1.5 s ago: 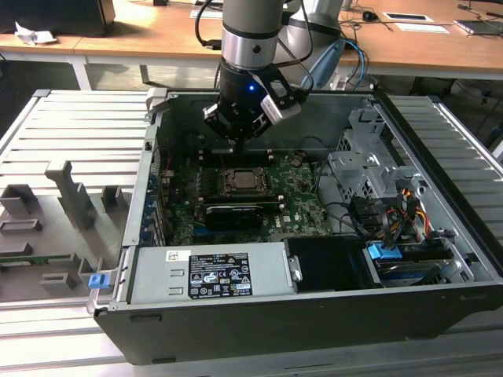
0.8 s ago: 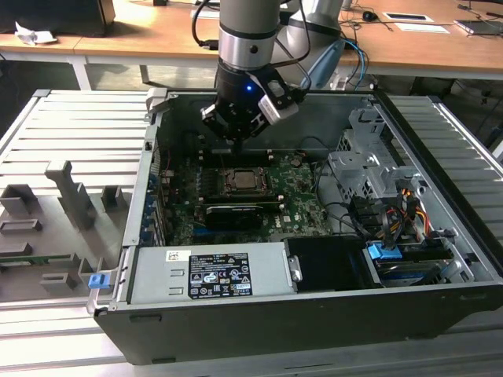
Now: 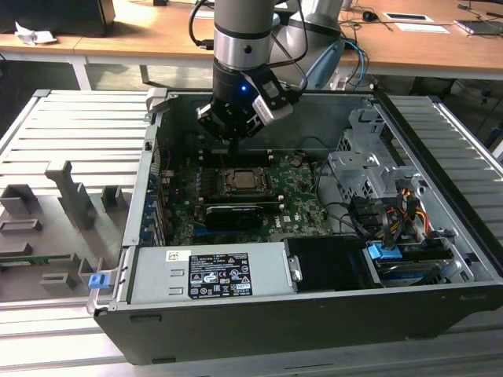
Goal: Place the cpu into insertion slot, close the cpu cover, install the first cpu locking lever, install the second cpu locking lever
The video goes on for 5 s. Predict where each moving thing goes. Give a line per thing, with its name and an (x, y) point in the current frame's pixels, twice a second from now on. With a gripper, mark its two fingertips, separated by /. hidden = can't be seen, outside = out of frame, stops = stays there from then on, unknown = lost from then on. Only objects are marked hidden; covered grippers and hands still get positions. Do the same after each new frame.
gripper: (233, 155)/(232, 155) (233, 155)/(232, 155) (233, 155)/(232, 155) (232, 155)/(232, 155) (232, 157)/(232, 157) (231, 158)/(231, 158) (226, 158)/(226, 159) (223, 159)/(223, 159) (219, 159)/(219, 159) (215, 159)/(215, 159) (215, 159)/(214, 159)

